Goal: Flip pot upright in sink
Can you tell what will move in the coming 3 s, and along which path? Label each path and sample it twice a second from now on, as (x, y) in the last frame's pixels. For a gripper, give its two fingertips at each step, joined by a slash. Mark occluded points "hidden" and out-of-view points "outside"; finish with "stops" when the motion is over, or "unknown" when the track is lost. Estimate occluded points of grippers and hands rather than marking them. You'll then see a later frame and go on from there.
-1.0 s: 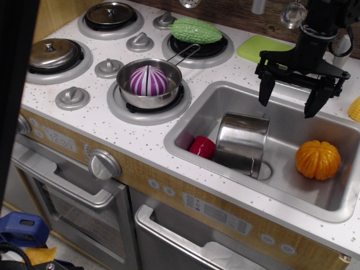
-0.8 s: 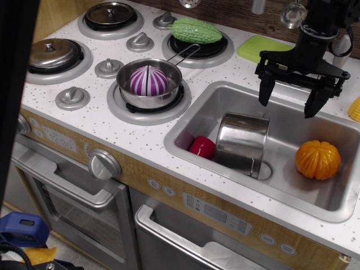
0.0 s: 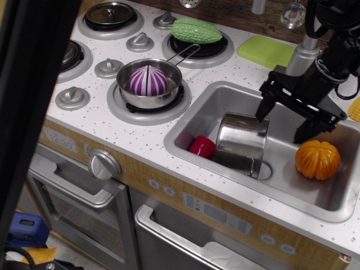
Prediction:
stainless steel pot: (242, 145) (242, 145) (241, 144) (242, 142) (243, 138) stops
black robot gripper: (259, 120)/(296, 142) (247, 121)/(280, 146) (235, 123)/(264, 150) (240, 123)/(262, 141) (246, 122)/(259, 133) (242, 113)/(250, 119) (226, 105)/(232, 110)

